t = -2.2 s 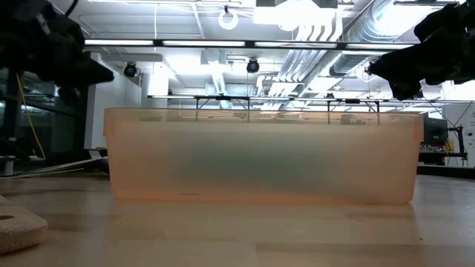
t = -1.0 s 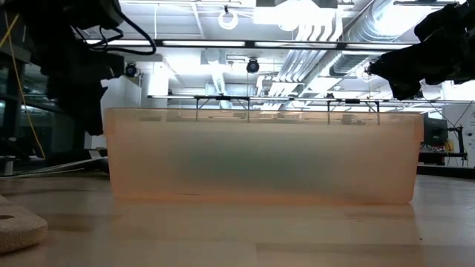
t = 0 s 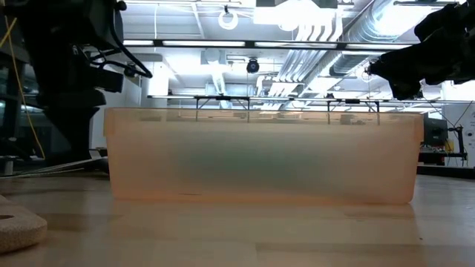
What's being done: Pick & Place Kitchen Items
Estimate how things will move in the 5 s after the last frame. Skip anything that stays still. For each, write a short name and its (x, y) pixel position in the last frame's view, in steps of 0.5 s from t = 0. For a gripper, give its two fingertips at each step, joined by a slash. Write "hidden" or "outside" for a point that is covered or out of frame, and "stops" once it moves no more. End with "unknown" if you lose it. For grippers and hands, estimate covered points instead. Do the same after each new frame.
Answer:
slim metal utensil: (67, 165) (67, 165) (67, 165) (68, 165) (73, 154) (99, 123) (152, 85) (191, 58) (243, 61) hidden hidden
robot's left gripper: (83, 147)/(88, 150) (80, 157)/(84, 162) (83, 163)/(87, 167) (83, 164)/(84, 165) (88, 152)/(89, 152) (101, 125)/(101, 125) (146, 91)/(146, 89) (186, 69)/(184, 68) (235, 72)/(234, 70) (226, 131)/(224, 131) (216, 149)/(213, 150)

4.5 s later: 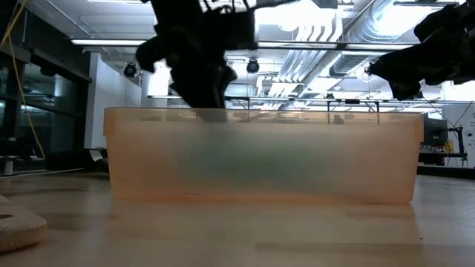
translucent orange plastic bin: (263, 156) (259, 156) (253, 156) (245, 155) stops
robot's left gripper: (226, 131)/(224, 131) (216, 149)/(213, 150) (214, 150)/(211, 151) (208, 172)/(204, 173) (208, 176)/(203, 178) (215, 168)/(204, 173) (207, 116)/(206, 116) (122, 97)/(126, 98) (60, 79)/(66, 78) outside outside

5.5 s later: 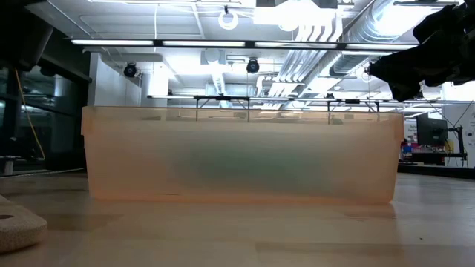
metal table knife: (37, 174) (37, 174) (37, 175) (37, 173) (36, 153) (50, 88) (80, 50) (152, 63) (215, 68) (255, 80) (279, 90)
robot's left gripper: outside outside outside outside outside outside (85, 56)/(85, 54) (168, 68)/(168, 67) (209, 78)/(208, 77) (245, 91)/(243, 91) (246, 119)/(244, 120)

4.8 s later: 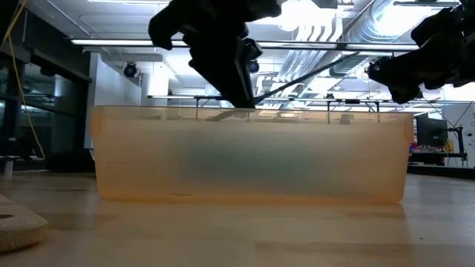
translucent orange plastic bin: (251, 155) (251, 155) (251, 155) (251, 155) (246, 155) (241, 155) stops
robot's left gripper: (251, 107)/(250, 107) (243, 131)/(241, 132) (230, 140)/(228, 141) (227, 142)/(225, 143) (224, 149)/(222, 149) (223, 166)/(219, 167) (248, 123)/(245, 123) (240, 84)/(247, 76) (200, 78)/(214, 72) (146, 99)/(153, 94) (136, 130)/(116, 127)

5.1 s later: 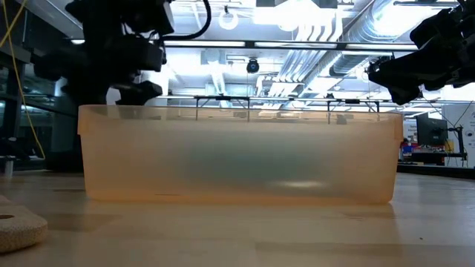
black round-headed spatula: (86, 159) (86, 159) (86, 159) (86, 159) (86, 159) (95, 134) (105, 105) (121, 78) (164, 57) (206, 61) (240, 79)
robot's left gripper: (136, 135)/(110, 133) (135, 154)/(97, 159) (139, 164)/(106, 170) (130, 178)/(95, 182) (106, 187)/(88, 188) (111, 175)/(97, 176) (141, 124)/(131, 125) (169, 39)/(163, 39) outside outside (240, 31)/(241, 23)

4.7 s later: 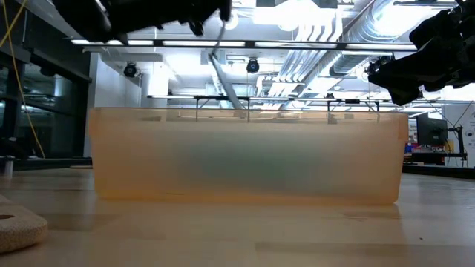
black round-headed spatula: (223, 68) (252, 86) (273, 95) (281, 111) (275, 126) (273, 131) (269, 136) (258, 142) hidden (245, 147) hidden
robot's left gripper: outside (239, 46)/(241, 38) (239, 70)/(241, 61) (253, 77)/(256, 68) (257, 82)/(261, 75) (258, 76)/(262, 69) (269, 76)/(274, 67) (262, 79)/(267, 70) (250, 93)/(259, 77) (234, 108)/(244, 93) (239, 115)/(251, 99)

